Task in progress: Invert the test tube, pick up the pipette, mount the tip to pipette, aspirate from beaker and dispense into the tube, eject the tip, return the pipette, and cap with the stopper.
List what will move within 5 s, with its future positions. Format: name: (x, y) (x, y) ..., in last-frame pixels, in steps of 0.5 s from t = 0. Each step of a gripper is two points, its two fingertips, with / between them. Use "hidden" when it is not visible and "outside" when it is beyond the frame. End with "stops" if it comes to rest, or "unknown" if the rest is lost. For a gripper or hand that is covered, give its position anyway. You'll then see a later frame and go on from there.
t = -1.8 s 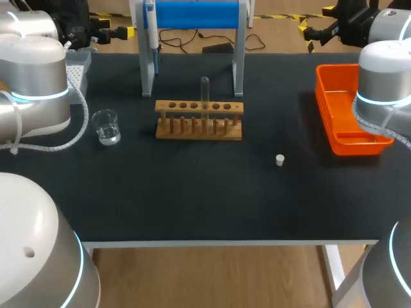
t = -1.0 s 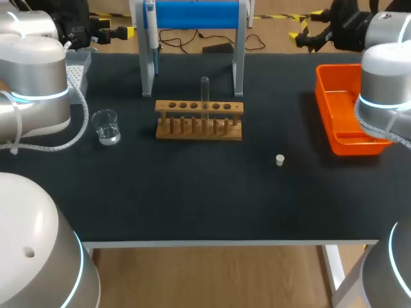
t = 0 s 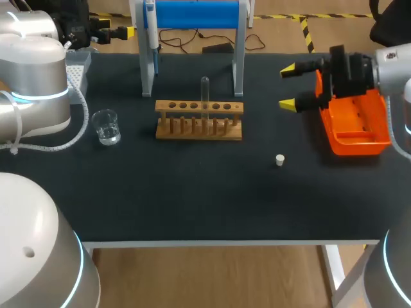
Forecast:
robot's left gripper: (111, 23)/(132, 29) (137, 41)/(154, 58) (151, 73)/(167, 92) (153, 83)/(168, 102) stops
robot's right gripper: (278, 103)/(278, 77) (278, 103)/(278, 76) (278, 103)/(278, 76) (278, 103)/(278, 76) (278, 103)/(278, 76) (264, 105)/(264, 78) (238, 102)/(236, 76) (219, 99)/(216, 77) (207, 98)/(202, 77) (200, 101)/(194, 80) (198, 100)/(194, 84)

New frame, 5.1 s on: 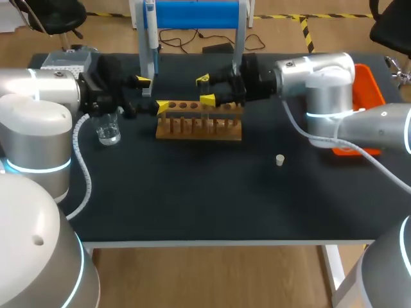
clear glass test tube: (205, 105) (205, 104) (205, 102) (205, 97) (204, 90) (209, 84) (217, 78) (222, 78) (220, 76) (219, 78) (219, 82)
robot's right gripper: (198, 99)/(194, 84) (196, 94)/(195, 90) (197, 92)/(196, 87) (195, 85)/(194, 80) (194, 79)/(193, 74) (195, 70)/(194, 65) (205, 61)/(204, 56) (211, 63)/(211, 57) (210, 54)/(209, 51) (207, 53)/(207, 54) (207, 52)/(208, 57)

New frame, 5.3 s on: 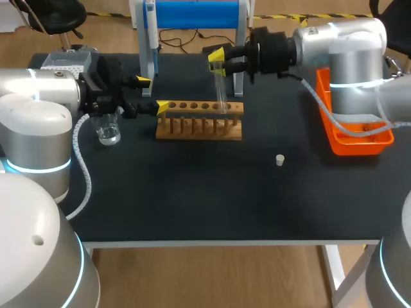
robot's left gripper: (151, 84)/(167, 103) (151, 84)/(167, 103) (151, 84)/(167, 103) (151, 84)/(167, 103) (175, 75)/(187, 102) (183, 83)/(184, 120) (197, 83)/(191, 123) (199, 89)/(193, 125) (214, 98)/(206, 127) (215, 97)/(213, 122) (225, 95)/(222, 121)

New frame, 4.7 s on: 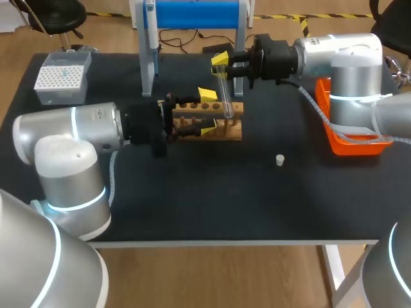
robot's left gripper: (217, 99)/(216, 124) (229, 94)/(225, 121) (236, 91)/(230, 120) (243, 97)/(239, 123) (245, 98)/(242, 123) (243, 103)/(240, 118) (243, 104)/(241, 115) stops
robot's right gripper: (210, 63)/(209, 69) (209, 63)/(209, 69) (210, 63)/(209, 69) (210, 63)/(209, 69) (210, 63)/(209, 69) (210, 63)/(209, 69) (210, 63)/(209, 69) (209, 63)/(209, 69) (210, 52)/(209, 79) (226, 57)/(226, 74) (233, 67)/(236, 67)

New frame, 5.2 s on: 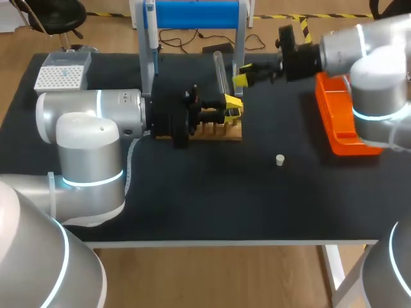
clear glass test tube: (223, 84) (223, 84) (223, 84) (223, 84) (223, 84) (222, 81) (218, 74) (214, 68) (213, 66) (213, 64) (206, 64)
robot's left gripper: (242, 107)/(241, 113) (242, 107)/(241, 113) (242, 107)/(241, 113) (242, 107)/(241, 113) (242, 107)/(241, 113) (242, 107)/(241, 113) (239, 106)/(238, 113) (239, 68)/(239, 77) (240, 62)/(240, 71) (237, 57)/(237, 66) (218, 39)/(219, 46)
robot's right gripper: (231, 79)/(236, 72) (233, 105)/(234, 83) (232, 120)/(224, 93) (230, 113)/(223, 89) (227, 116)/(221, 94) stops

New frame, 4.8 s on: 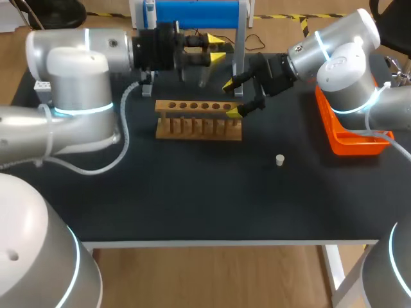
clear glass test tube: (209, 64) (203, 65) (204, 64) (204, 65) (203, 70) (204, 72) (206, 74) (206, 76) (205, 80) (205, 83) (204, 86)
robot's left gripper: (225, 45)/(226, 53) (215, 36)/(216, 42) (216, 35)/(217, 41) (216, 34)/(217, 39) (212, 39)/(214, 44) (214, 41)/(215, 46) (217, 43)/(218, 48) (217, 46)/(218, 51) (216, 50)/(217, 55) (215, 54)/(216, 58) (214, 56)/(216, 61)

